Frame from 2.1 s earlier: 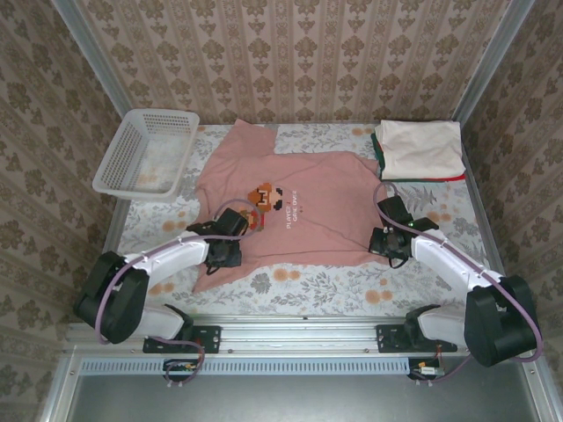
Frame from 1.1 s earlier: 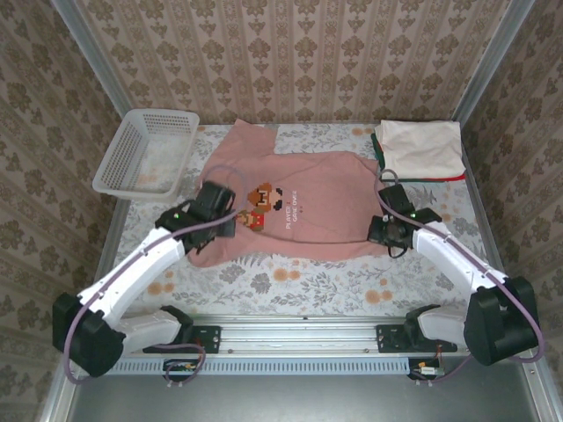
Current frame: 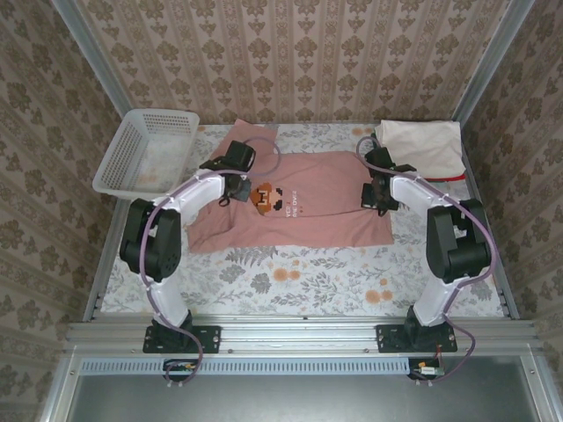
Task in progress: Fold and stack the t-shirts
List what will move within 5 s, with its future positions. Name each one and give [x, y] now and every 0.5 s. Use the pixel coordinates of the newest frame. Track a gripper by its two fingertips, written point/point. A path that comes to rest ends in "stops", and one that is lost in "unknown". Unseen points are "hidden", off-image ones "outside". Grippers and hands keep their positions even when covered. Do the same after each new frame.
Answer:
robot's left gripper: [231, 187]/[239, 190] [190, 228]/[217, 225] [196, 239]/[202, 237] [187, 239]/[202, 233] [203, 244]/[205, 243] [190, 246]/[200, 241] [203, 212]/[223, 208] [215, 222]/[233, 220] [209, 221]/[227, 218] stops
robot's right gripper: [374, 204]/[376, 204] [370, 223]/[385, 226] [374, 241]/[387, 244] [385, 243]/[397, 248] [383, 246]/[387, 248] [391, 252]/[395, 253] [382, 222]/[397, 226] [383, 223]/[386, 223] [383, 235]/[395, 238] [393, 233]/[394, 234] [393, 246]/[402, 248]

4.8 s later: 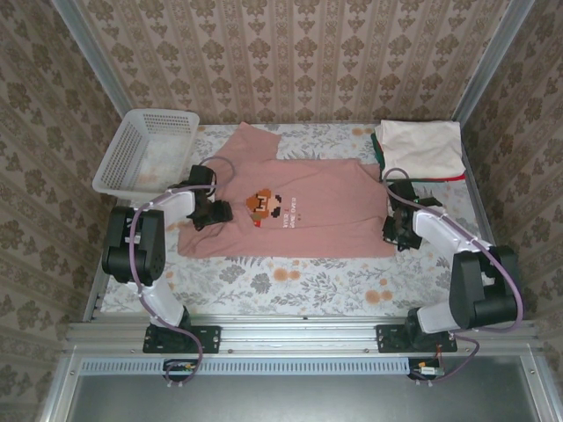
pink printed t-shirt: [281, 202] [278, 207] [276, 215] [276, 217] [276, 217] [276, 217] [276, 217] [276, 216] [278, 230] [278, 235] [278, 237]
robot's left gripper: [208, 221]/[226, 218] [205, 230]/[223, 226] [201, 241]/[220, 236] [193, 217]/[223, 210] [213, 158]/[237, 154] [213, 149]/[233, 140] [226, 147]/[227, 146] [216, 136]/[216, 136] [198, 189]/[198, 189] [185, 217]/[185, 216] [188, 239]/[189, 239]
robot's right gripper: [394, 240]/[400, 242] [379, 220]/[388, 223] [373, 236]/[383, 239] [376, 213]/[389, 217] [354, 172]/[370, 174] [356, 167]/[372, 170] [359, 167]/[362, 168] [364, 167]/[365, 167] [370, 186]/[371, 186] [373, 200]/[374, 200] [371, 210]/[376, 212]

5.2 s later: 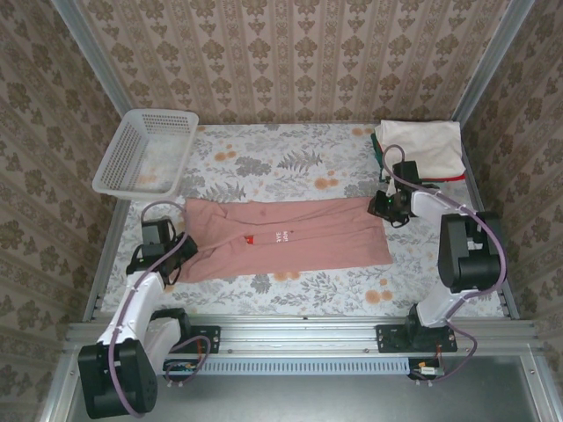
robot's left gripper: [188, 245]/[191, 243] [176, 248]/[192, 237] [184, 231]/[202, 223] [190, 229]/[209, 222] [203, 219]/[221, 216] [215, 229]/[215, 229] [208, 236]/[209, 236] [194, 232]/[210, 228] [197, 226]/[214, 221] [196, 223]/[214, 217] [205, 219]/[225, 216]
robot's right gripper: [371, 210]/[378, 213] [372, 205]/[382, 209] [374, 212]/[382, 213] [376, 216]/[380, 217] [371, 210]/[378, 210] [380, 218]/[381, 218] [380, 231]/[384, 232] [343, 203]/[353, 204] [303, 219]/[312, 217] [304, 236]/[314, 233] [316, 224]/[327, 222]

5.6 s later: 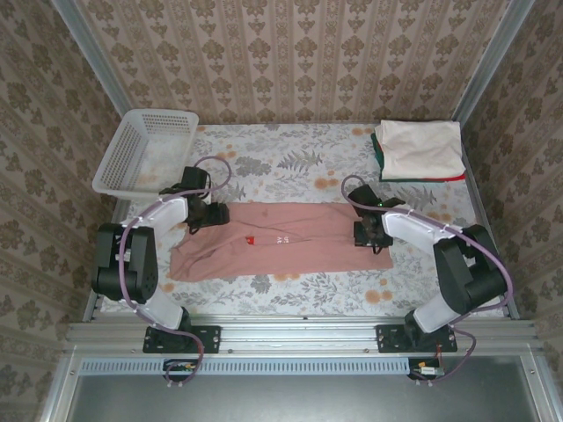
robot's left gripper: [206, 221]/[224, 219] [208, 222]/[225, 219] [219, 219]/[220, 219] [228, 240]/[228, 240] [216, 258]/[232, 259] [187, 244]/[208, 235] [205, 241]/[205, 241] [187, 257]/[198, 250] [164, 248]/[180, 234] [168, 241]/[182, 226] [201, 246]/[211, 240]
robot's right gripper: [363, 240]/[377, 241] [373, 228]/[388, 231] [369, 226]/[383, 228] [367, 225]/[381, 228] [360, 224]/[374, 226] [280, 226]/[295, 222] [270, 230]/[284, 227] [238, 233]/[251, 229] [222, 253]/[232, 246] [222, 272]/[231, 262] [259, 234]/[273, 226]

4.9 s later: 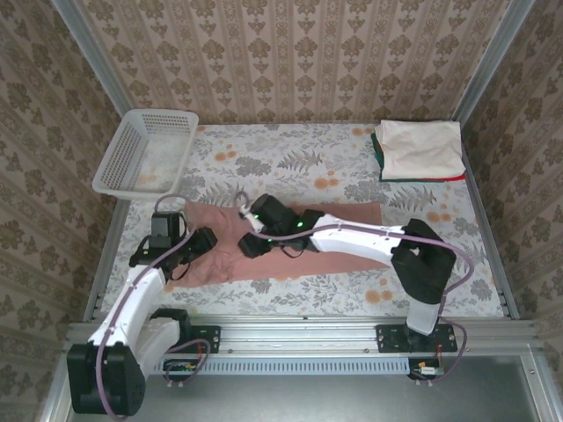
pink printed t-shirt: [279, 242] [282, 241] [285, 241] [286, 241] [285, 240] [286, 236] [292, 228] [292, 225] stops
robot's left gripper: [201, 244]/[212, 237] [206, 265]/[206, 265] [197, 269]/[197, 269] [198, 261]/[207, 254] [213, 224]/[224, 218] [211, 218]/[222, 211] [234, 186]/[246, 181] [223, 183]/[238, 179] [243, 170]/[252, 167] [251, 154]/[265, 150] [249, 169]/[260, 165]
robot's right gripper: [243, 245]/[256, 235] [324, 218]/[339, 218] [337, 212]/[352, 215] [340, 212]/[356, 215] [357, 221]/[374, 225] [369, 217]/[385, 219] [372, 230]/[391, 232] [359, 232]/[375, 233] [348, 252]/[364, 253] [341, 231]/[359, 232] [334, 253]/[350, 254]

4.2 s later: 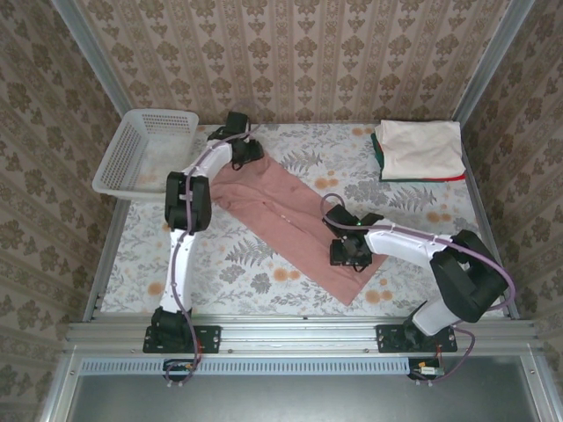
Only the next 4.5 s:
pink printed t-shirt: [294, 222] [294, 221] [290, 224] [286, 226] [280, 230] [276, 228] [276, 219] [276, 212] stops
robot's left gripper: [251, 158]/[259, 155] [242, 163]/[256, 158] [255, 157]/[264, 153] [271, 149]/[285, 144] [236, 130]/[263, 124] [249, 179]/[272, 175] [269, 156]/[289, 152] [260, 156]/[284, 152] [225, 185]/[251, 180] [226, 262]/[246, 257]
robot's right gripper: [338, 259]/[355, 260] [343, 239]/[359, 240] [325, 262]/[342, 263] [306, 257]/[325, 256] [305, 268]/[322, 266] [297, 275]/[316, 273] [285, 283]/[303, 278] [288, 281]/[290, 280] [289, 279]/[296, 278] [272, 278]/[282, 275]

